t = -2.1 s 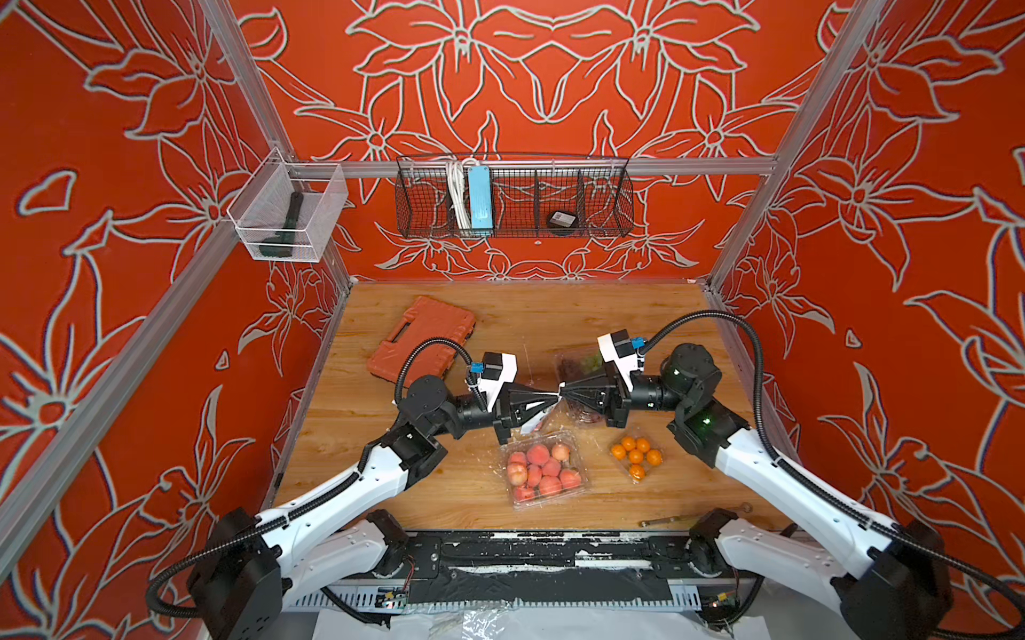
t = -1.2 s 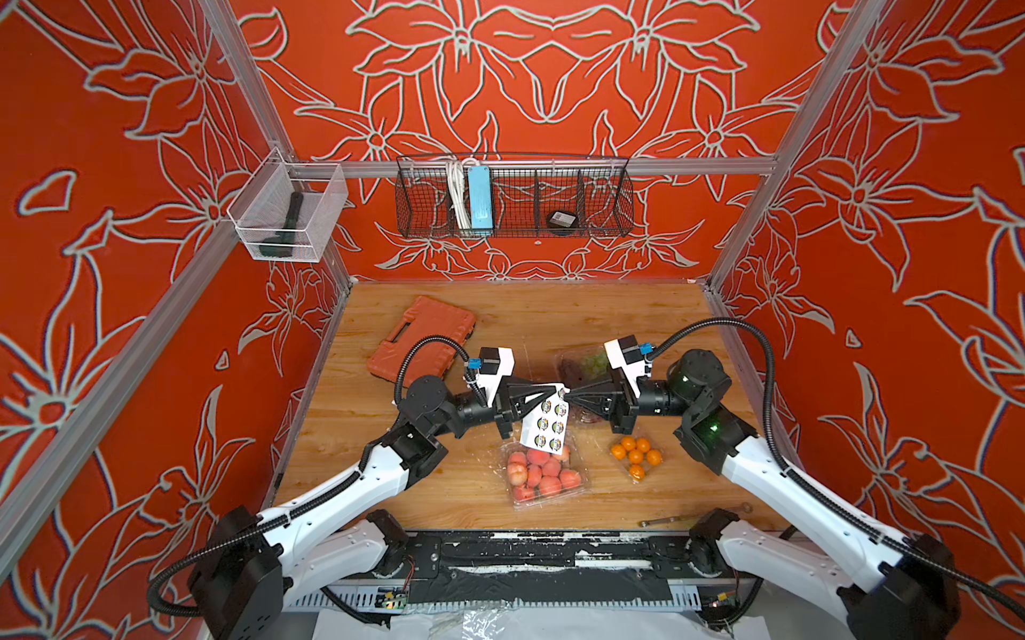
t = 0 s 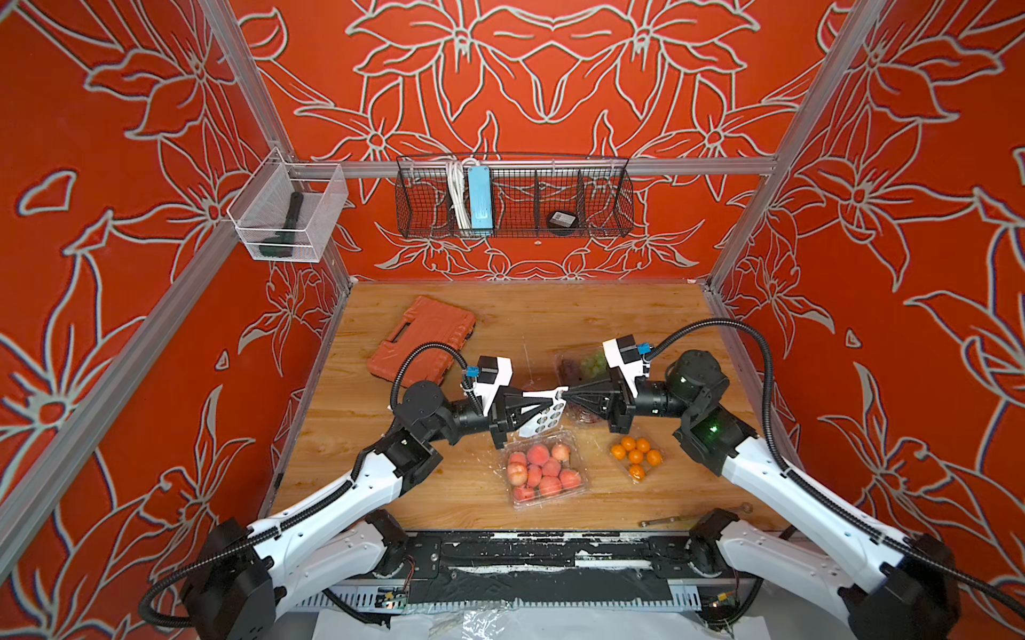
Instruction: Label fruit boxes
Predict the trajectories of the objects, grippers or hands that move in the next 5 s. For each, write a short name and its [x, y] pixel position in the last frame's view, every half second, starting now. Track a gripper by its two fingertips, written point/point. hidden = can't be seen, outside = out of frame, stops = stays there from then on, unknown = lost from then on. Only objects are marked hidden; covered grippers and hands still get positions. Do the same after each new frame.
robot's left gripper: [551, 401]/[551, 402] [552, 403]/[552, 404] [552, 400]/[552, 404] [553, 402]/[553, 403] [555, 402]/[556, 403] [555, 398]/[555, 399] [551, 391]/[553, 396] [550, 389]/[552, 395] [549, 386]/[553, 400] [546, 386]/[552, 407] [541, 382]/[549, 410]

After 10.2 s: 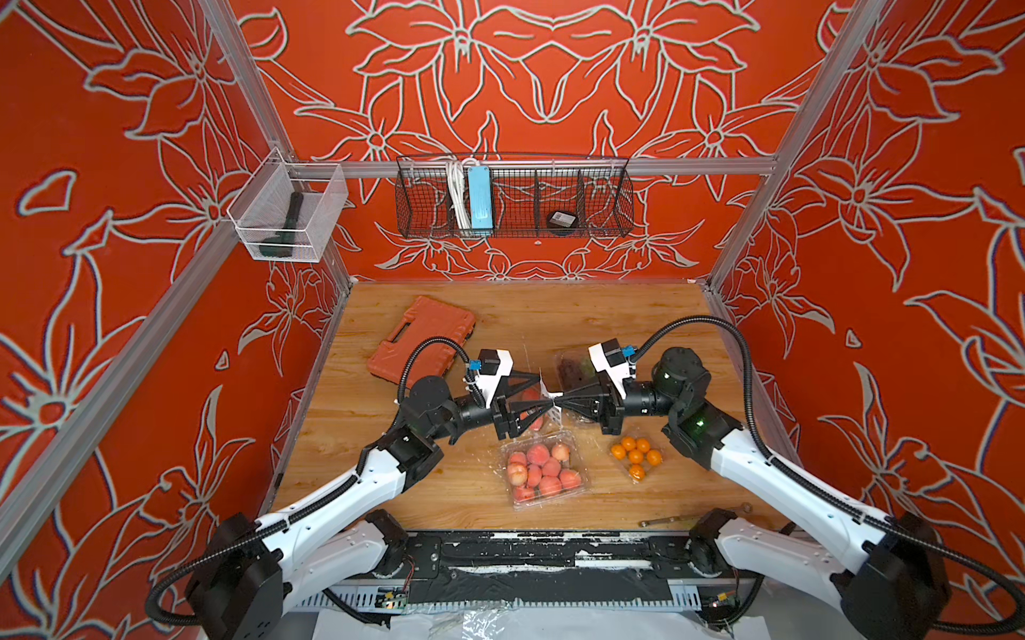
white sticker sheet: [549, 402] [546, 421] [548, 427] [546, 424] [542, 411] [538, 399] [535, 389] stops
robot's left gripper: [541, 379]/[552, 404] [539, 389]/[545, 426] [546, 400]/[548, 433] [547, 421]/[547, 422] [539, 383]/[539, 384] stops
robot's right gripper: [555, 400]/[555, 399] [560, 412]/[560, 412] [565, 419]/[565, 418] [561, 415]/[561, 413] [559, 379]/[577, 360] [546, 377]/[559, 364] [549, 366]/[550, 365] [558, 360]/[559, 360] [549, 373]/[559, 363] [544, 370]/[545, 369] [558, 359]/[558, 359]

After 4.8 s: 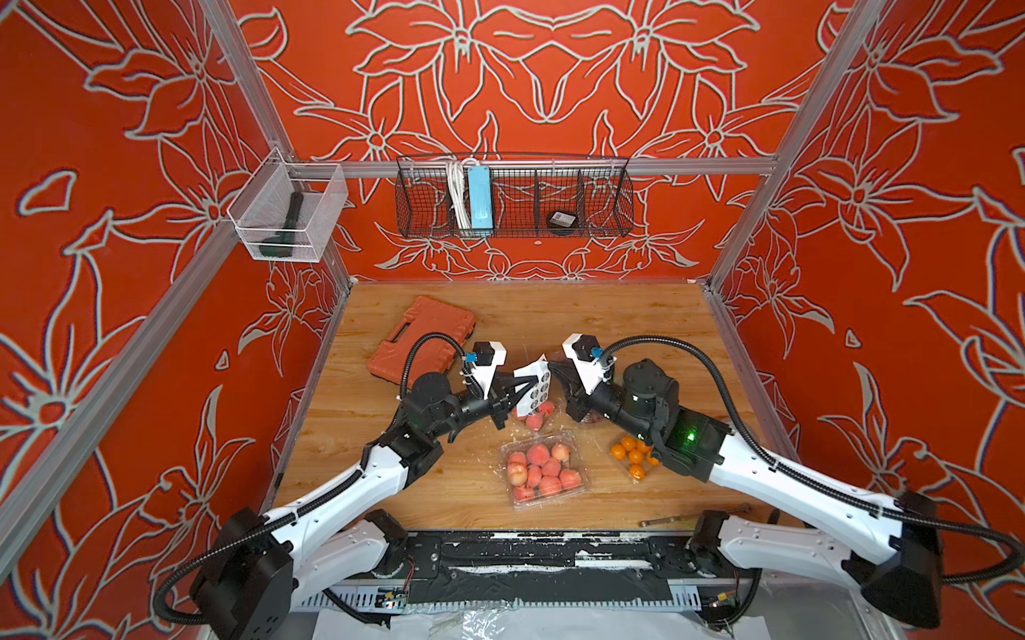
white sticker sheet: [533, 386] [532, 386] [532, 387] [526, 382] [513, 387] [497, 408] [483, 426] [478, 431] [477, 440] stops
robot's left gripper: [536, 379]/[536, 379] [534, 377]/[535, 377] [536, 379]/[536, 379] [532, 375]/[533, 375] [501, 376]/[501, 376] [486, 411]/[486, 411] [483, 414]/[485, 414] [471, 411]/[483, 411] [450, 409]/[484, 405] [446, 404]/[482, 400] [449, 418]/[485, 413]
robot's right gripper: [549, 364]/[550, 364] [561, 362]/[562, 361] [541, 371]/[550, 361] [555, 362]/[556, 361] [593, 361]/[594, 360] [608, 380]/[609, 380] [598, 384]/[599, 384] [587, 384]/[602, 380] [594, 376]/[603, 375] [593, 384]/[595, 384] [585, 374]/[614, 370]

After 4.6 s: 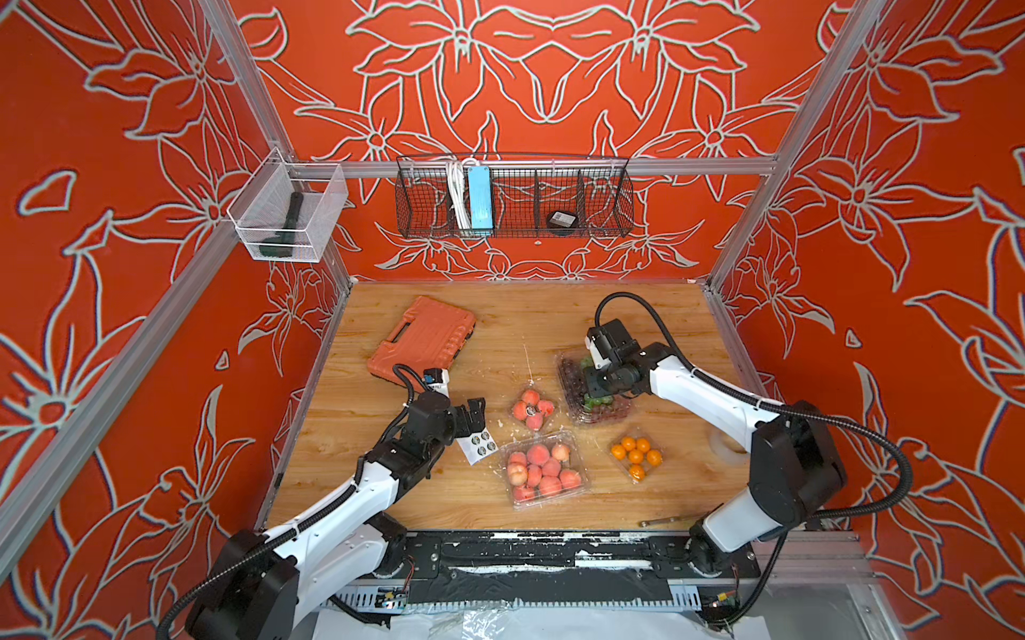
white sticker sheet: [477, 445] [477, 446] hidden hidden hidden [491, 397] [509, 399] [524, 402] [539, 409] [553, 416] [547, 414]
robot's left gripper: [447, 405]/[482, 401] [449, 427]/[485, 420] [450, 436]/[488, 427] [456, 436]/[468, 433] [457, 429]/[462, 428] [503, 384]/[508, 386] [522, 387]/[526, 391] [522, 387]/[529, 392] [514, 382]/[533, 413] [541, 410]/[543, 442] [548, 418]/[549, 433]
robot's right gripper: [590, 385]/[598, 383] [587, 374]/[618, 370] [582, 383]/[612, 377] [583, 381]/[612, 374] [582, 380]/[610, 373] [551, 380]/[569, 363] [525, 383]/[530, 370] [521, 381]/[521, 380] [552, 373]/[552, 373] [561, 396]/[560, 395] [554, 400]/[554, 399]

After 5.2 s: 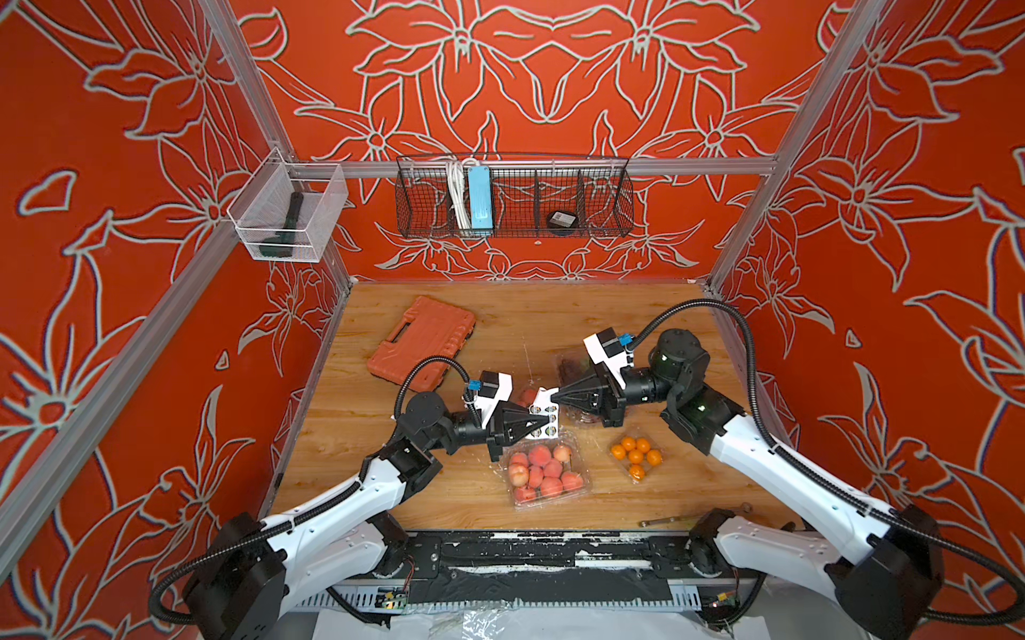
robot's left gripper: [548, 418]/[548, 420] [544, 408]/[544, 409] [541, 403]/[544, 410] [537, 399]/[540, 447] [546, 427]/[543, 451] [534, 417]/[534, 426] [533, 419]/[533, 420] [530, 418]/[530, 419] [527, 418]/[527, 419] [527, 415]/[527, 423] [527, 409]/[527, 415]
robot's right gripper: [551, 399]/[551, 398] [552, 406]/[550, 391] [542, 408]/[542, 407] [559, 424]/[558, 423] [556, 423]/[556, 422] [556, 420]/[556, 419] [556, 419]/[554, 406] [552, 412]/[550, 400] [545, 416]/[541, 402] [541, 418]/[541, 417] [541, 423]/[541, 422]

